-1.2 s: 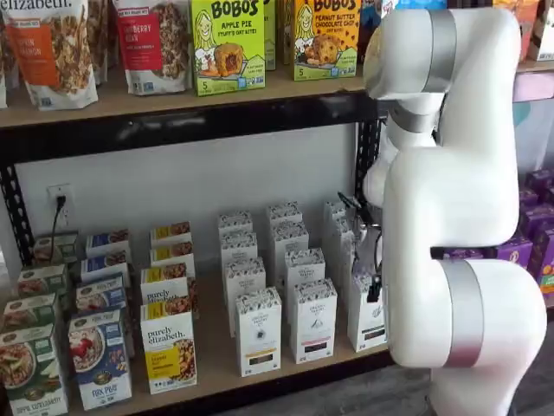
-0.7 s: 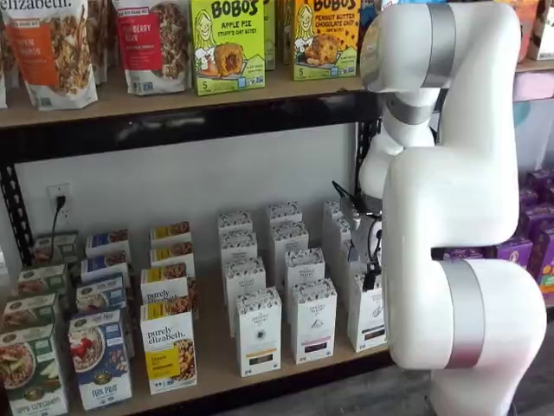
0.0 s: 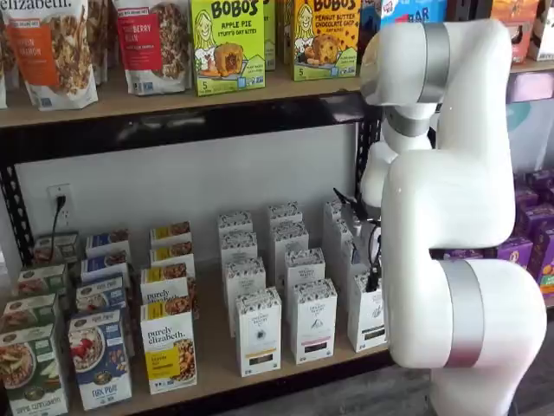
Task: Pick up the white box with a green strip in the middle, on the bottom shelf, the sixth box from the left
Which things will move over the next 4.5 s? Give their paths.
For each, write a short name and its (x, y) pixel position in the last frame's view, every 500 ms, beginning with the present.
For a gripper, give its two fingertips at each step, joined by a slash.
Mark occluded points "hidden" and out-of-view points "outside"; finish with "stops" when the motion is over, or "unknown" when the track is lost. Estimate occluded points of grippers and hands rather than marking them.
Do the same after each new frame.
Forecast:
white box with green strip: (370, 312) (370, 312) (370, 312) (370, 312) (370, 312) (370, 312) (371, 314) (373, 325) (375, 335) (376, 341)
gripper: (370, 288)/(356, 264) (372, 291)/(358, 267) (370, 296)/(357, 272) (370, 302)/(357, 278) (369, 305)/(358, 284) (369, 302)/(359, 285) (369, 301)/(361, 287) (374, 309)/(366, 295) (374, 324)/(365, 310) (370, 323)/(361, 308)

